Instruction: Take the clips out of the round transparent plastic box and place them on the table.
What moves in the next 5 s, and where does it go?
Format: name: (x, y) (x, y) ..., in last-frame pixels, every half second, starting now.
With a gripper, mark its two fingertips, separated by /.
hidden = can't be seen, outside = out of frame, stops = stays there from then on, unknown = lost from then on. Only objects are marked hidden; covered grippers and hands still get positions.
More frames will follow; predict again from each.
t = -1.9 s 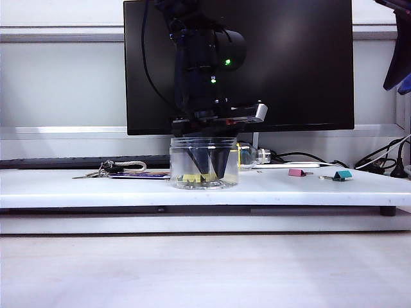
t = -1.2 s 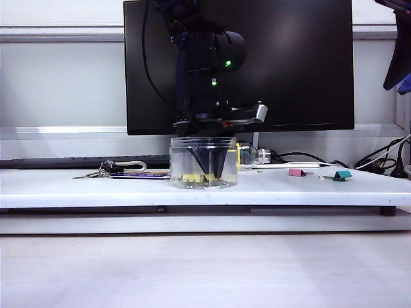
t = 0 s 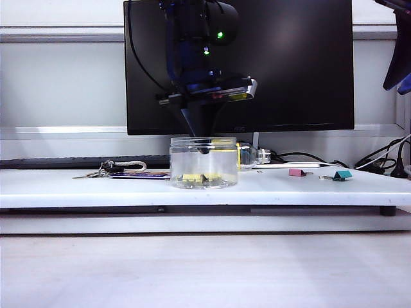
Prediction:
round transparent plastic box: (204, 163) (204, 163) (204, 163) (204, 163) (204, 163) (204, 163) (204, 163) (204, 163) (204, 163) (201, 163) (192, 163)
yellow binder clip: (191, 180) (191, 180) (191, 180) (191, 180) (191, 180) (191, 180) (191, 180) (191, 180) (191, 180) (188, 180) (179, 180)
yellow binder clip: (209, 178) (209, 178) (209, 178) (209, 178) (209, 178) (209, 178) (209, 178) (209, 178) (209, 178) (207, 178) (200, 179)
robot's left gripper: (207, 155)/(208, 155) (206, 154)/(209, 154) (204, 155)/(208, 155) (205, 155)/(207, 155) (200, 155)/(213, 155) (200, 155)/(213, 155) (195, 154)/(219, 156) (205, 155)/(207, 155) (203, 156)/(206, 156) (200, 161)/(205, 161) (188, 173)/(201, 173)
robot's right gripper: (386, 88)/(399, 92) (386, 88)/(399, 92) (386, 88)/(399, 92) (386, 88)/(399, 92) (372, 83)/outside (391, 90)/(394, 91) (388, 89)/(398, 92) (388, 89)/(398, 92) (388, 89)/(398, 92) (388, 89)/(398, 92) (383, 87)/(392, 91)

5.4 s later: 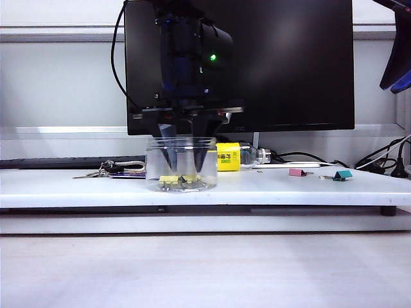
round transparent plastic box: (182, 164) (184, 164) (192, 164) (200, 164) (204, 163) (211, 163) (220, 163) stops
yellow binder clip: (168, 182) (170, 182) (179, 181) (186, 181) (190, 180) (198, 179) (208, 179) (205, 179) stops
yellow binder clip: (189, 180) (191, 180) (199, 179) (206, 179) (210, 179) (216, 178) (223, 178) stops
robot's left gripper: (176, 174)/(199, 174) (180, 174)/(205, 173) (191, 174)/(214, 174) (195, 179)/(215, 181) (205, 176)/(224, 179) (216, 180)/(233, 183) (228, 181)/(239, 182) (220, 154)/(231, 155) (209, 131)/(216, 131) (203, 114)/(214, 113) (177, 66)/(192, 63)
robot's right gripper: (382, 87)/(391, 91) (382, 86)/(391, 90) (381, 86)/(390, 90) (380, 91)/(389, 95) (379, 93)/(389, 97) (379, 93)/(388, 96) (379, 93)/(388, 96) (379, 93)/(388, 96) (379, 93)/(388, 96) (378, 92)/(387, 96) (350, 81)/(357, 88)

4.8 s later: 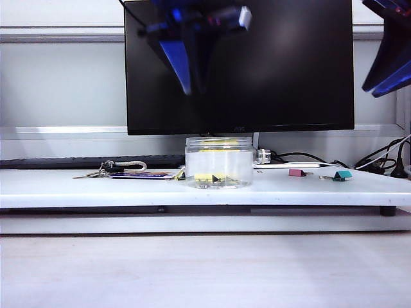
round transparent plastic box: (219, 162) (219, 162) (219, 162) (219, 162) (219, 162) (219, 162) (226, 162) (247, 163) (262, 164) (266, 165) (261, 164)
yellow binder clip: (204, 179) (204, 179) (204, 179) (204, 179) (204, 179) (204, 179) (210, 179) (233, 180) (247, 181) (251, 183) (252, 179)
yellow binder clip: (220, 178) (220, 178) (220, 178) (220, 178) (220, 178) (220, 178) (227, 178) (252, 179) (267, 181) (271, 182) (267, 180)
robot's left gripper: (184, 89)/(200, 87) (147, 25)/(161, 20) (134, 25)/(148, 16) (102, 79)/(116, 71) (81, 84)/(96, 78) (81, 122)/(95, 116) (98, 115)/(111, 105) (100, 114)/(113, 103) (101, 113)/(113, 103) (103, 111)/(115, 100) (105, 110)/(117, 99)
robot's right gripper: (362, 88)/(371, 94) (321, 70)/(328, 78) (265, 65)/(280, 82) (237, 76)/(266, 106) (221, 81)/(223, 83) (211, 124)/(220, 128) (211, 149)/(224, 153) (221, 173)/(235, 174) (237, 175)/(256, 177) (242, 177)/(262, 180) (241, 185)/(254, 186)

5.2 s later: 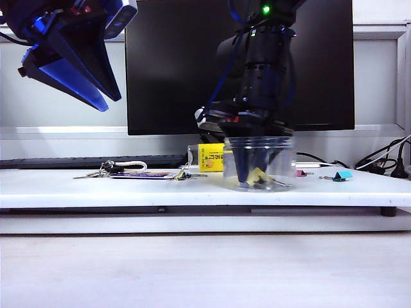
round transparent plastic box: (259, 164) (252, 163) (254, 163) (256, 164) (256, 164) (256, 164) (256, 164) (258, 163) (258, 163) (250, 164) (249, 163)
yellow binder clip: (252, 178) (242, 177) (241, 178) (241, 180) (241, 180) (240, 180) (239, 180) (238, 180) (234, 180) (226, 180) (224, 180)
yellow binder clip: (265, 180) (259, 179) (261, 179) (262, 180) (261, 180) (261, 180) (262, 180) (264, 180) (264, 180) (256, 180) (257, 179)
robot's right gripper: (239, 183)/(251, 184) (233, 164)/(250, 167) (231, 173)/(249, 177) (231, 172)/(256, 176) (233, 180)/(254, 183) (234, 185)/(249, 188) (239, 188)/(248, 189) (244, 177)/(253, 179) (238, 148)/(248, 151) (221, 163)/(237, 169) (226, 176)/(239, 180)

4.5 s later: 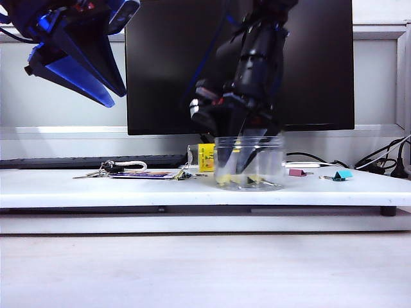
round transparent plastic box: (249, 164) (249, 163) (245, 163) (237, 163) (226, 163) (219, 163) (226, 163) (230, 162) (228, 162) stops
yellow binder clip: (225, 180) (224, 180) (220, 180) (211, 179) (202, 180) (196, 179) (202, 179) stops
yellow binder clip: (256, 180) (257, 179) (255, 178) (247, 178) (236, 179) (230, 178) (240, 177) (247, 176) (245, 176) (242, 177) (242, 178)
robot's right gripper: (219, 166)/(236, 173) (227, 176)/(240, 180) (228, 180)/(241, 182) (212, 178)/(223, 181) (201, 183)/(212, 186) (200, 185)/(205, 186) (222, 181)/(230, 181) (219, 160)/(228, 160) (199, 158)/(209, 160) (207, 182)/(217, 183) (204, 182)/(206, 183)

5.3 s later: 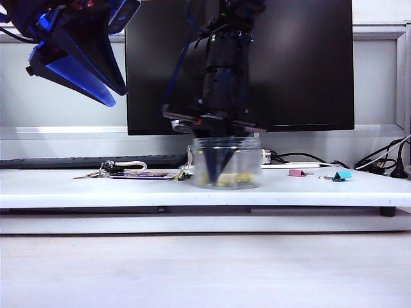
round transparent plastic box: (227, 163) (241, 162) (243, 162) (239, 162) (239, 162) (239, 162) (239, 162) (232, 162) (232, 162) (239, 163) (250, 163)
yellow binder clip: (206, 180) (233, 178) (236, 177) (233, 178) (235, 168) (256, 125) (278, 164) (283, 175) stops
yellow binder clip: (244, 178) (257, 177) (259, 177) (254, 177) (254, 177) (254, 177) (254, 177) (249, 176) (249, 176) (257, 177) (268, 178)
robot's left gripper: (113, 104)/(124, 93) (113, 104)/(124, 93) (113, 104)/(124, 93) (112, 105)/(123, 94) (112, 105)/(123, 93) (112, 105)/(123, 94) (113, 104)/(124, 93) (116, 102)/(127, 91) (118, 101)/(129, 89) (123, 96)/(134, 83) (123, 96)/(133, 83)
robot's right gripper: (216, 182)/(217, 182) (240, 176)/(241, 176) (232, 176)/(238, 176) (230, 184)/(232, 184) (233, 171)/(234, 171) (275, 121)/(276, 121) (286, 162)/(287, 162) (272, 146)/(284, 147) (235, 132)/(245, 133) (234, 160)/(246, 161) (253, 173)/(264, 172)

